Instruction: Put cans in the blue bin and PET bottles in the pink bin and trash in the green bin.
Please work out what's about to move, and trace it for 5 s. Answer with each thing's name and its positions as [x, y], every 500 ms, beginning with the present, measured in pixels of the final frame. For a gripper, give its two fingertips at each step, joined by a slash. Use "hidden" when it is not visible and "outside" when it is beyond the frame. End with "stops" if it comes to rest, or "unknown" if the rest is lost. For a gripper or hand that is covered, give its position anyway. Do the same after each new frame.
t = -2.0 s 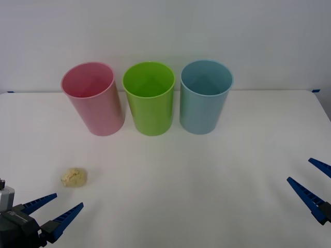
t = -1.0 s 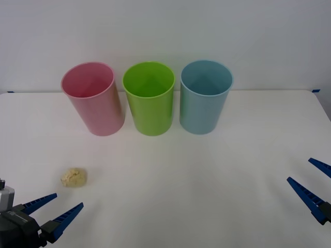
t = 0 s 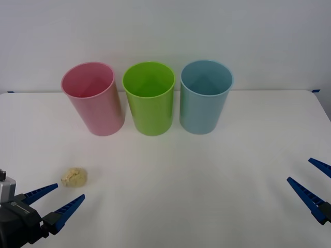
robot's left gripper: [82, 197]/[58, 187] [80, 192]/[54, 186] [76, 184]/[48, 183] [73, 182]/[45, 181] [70, 186]/[42, 184] [75, 183]/[48, 181] [80, 179]/[53, 177] [85, 178]/[58, 176] [88, 178]/[63, 176] [85, 178]/[71, 177] [78, 178]/[76, 178]

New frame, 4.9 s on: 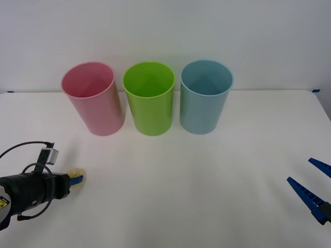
crumpled yellow paper ball: [74, 178] [75, 177] [76, 175] [81, 167] [86, 152] [88, 129] [84, 100] [92, 72] [102, 57] [112, 43] [123, 46]
robot's left gripper: [78, 178]/[76, 178] [80, 176]/[78, 176] [83, 176]/[81, 176] [91, 169]/[89, 168] [99, 152]/[97, 152] [97, 129]/[96, 128] [93, 97]/[91, 96] [101, 68]/[99, 68] [111, 54]/[109, 54] [121, 42]/[119, 42] [132, 46]/[130, 46]

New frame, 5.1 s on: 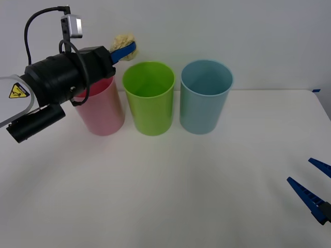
crumpled yellow paper ball: [124, 48] [126, 56] [128, 61] [132, 65] [135, 68] [135, 68] hidden hidden hidden hidden hidden
robot's left gripper: [132, 47]/[130, 47] [133, 56]/[131, 56] [138, 64]/[136, 64] [139, 67]/[137, 67] [141, 68]/[139, 68] [143, 69]/[141, 69] [143, 70]/[141, 70] [148, 69]/[135, 68] [153, 67]/[131, 67] [155, 59]/[132, 60] [157, 34]/[133, 36]

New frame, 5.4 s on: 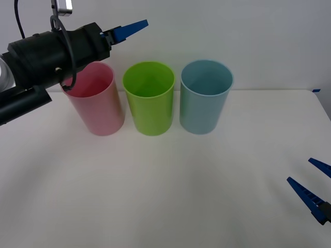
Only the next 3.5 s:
robot's left gripper: [146, 24]/[125, 30] [116, 50]/[98, 51] [90, 95]/[72, 89] [72, 135]/[55, 128] [68, 175]/[52, 170] [71, 204]/[56, 199] [73, 214]/[56, 204] [75, 217]/[57, 205]

